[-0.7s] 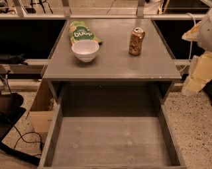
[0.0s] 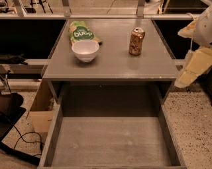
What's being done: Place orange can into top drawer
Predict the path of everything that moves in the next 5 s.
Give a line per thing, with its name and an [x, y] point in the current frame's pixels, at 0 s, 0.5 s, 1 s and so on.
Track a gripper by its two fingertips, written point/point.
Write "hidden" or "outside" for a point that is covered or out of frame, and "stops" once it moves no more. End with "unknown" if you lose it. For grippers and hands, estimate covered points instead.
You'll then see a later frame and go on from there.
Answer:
orange can: [136, 42] [136, 42] [136, 42] [136, 42] [136, 42] [136, 42] [136, 42] [135, 43] [135, 42] [142, 43] [153, 58]
robot gripper: [177, 85]/[179, 34] [165, 69]/[170, 27] [153, 53]/[162, 21] [148, 52]/[159, 24] [142, 49]/[153, 24] [134, 47]/[146, 25] [131, 43]/[140, 27] [130, 40]/[136, 29] [130, 40]/[136, 28] [136, 42]/[142, 28] [147, 58]/[153, 40]

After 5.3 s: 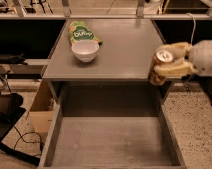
orange can: [161, 67] [163, 103] [166, 138] [160, 137] [142, 135] [142, 135] [142, 135] [142, 134] [144, 135] [142, 135] [141, 136]
robot gripper: [155, 69]/[160, 48] [159, 104]/[162, 86] [162, 140]/[165, 123] [156, 140]/[159, 123] [137, 140]/[140, 121] [137, 140]/[140, 121] [137, 139]/[140, 120] [137, 139]/[139, 119] [140, 150]/[142, 111] [144, 151]/[142, 106] [148, 153]/[142, 101]

